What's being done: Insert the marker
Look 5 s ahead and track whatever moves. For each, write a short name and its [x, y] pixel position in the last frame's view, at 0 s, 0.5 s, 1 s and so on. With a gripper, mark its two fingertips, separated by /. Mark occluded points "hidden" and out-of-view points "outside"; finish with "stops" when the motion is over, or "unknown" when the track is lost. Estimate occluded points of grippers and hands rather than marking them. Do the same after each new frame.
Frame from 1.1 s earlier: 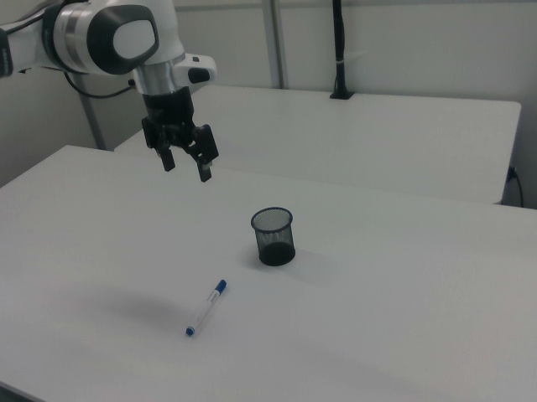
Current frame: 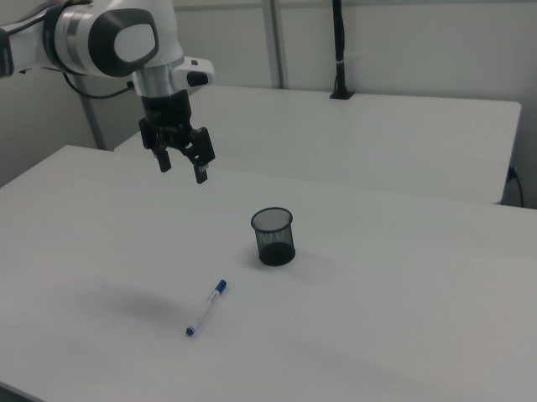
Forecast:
white marker with blue cap: [206, 307] [206, 307] [206, 307] [206, 307] [206, 307] [207, 307] [207, 307] [216, 257] [247, 200] [274, 178] [278, 198]
gripper: [203, 181]/[169, 170] [210, 228]/[175, 220] [218, 267]/[185, 261] [234, 283]/[203, 278] [230, 288]/[213, 285] [226, 289]/[217, 287] [225, 289]/[219, 288] [231, 252]/[225, 251] [258, 170]/[252, 169] [296, 142]/[290, 142] [295, 175]/[289, 174]

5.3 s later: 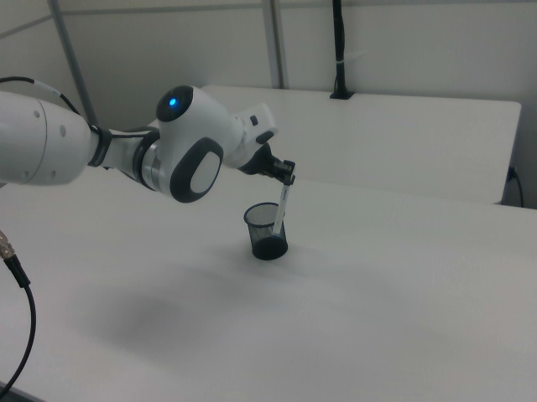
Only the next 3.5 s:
white marker with blue cap: [281, 209] [278, 183] [269, 182] [262, 203] [267, 224] stops
gripper: [292, 180]/[286, 179] [291, 166]/[285, 164] [275, 153]/[269, 151] [271, 174]/[265, 172] [284, 196]/[262, 190] [263, 188]/[232, 177] [204, 179]/[170, 168] [210, 181]/[176, 171]

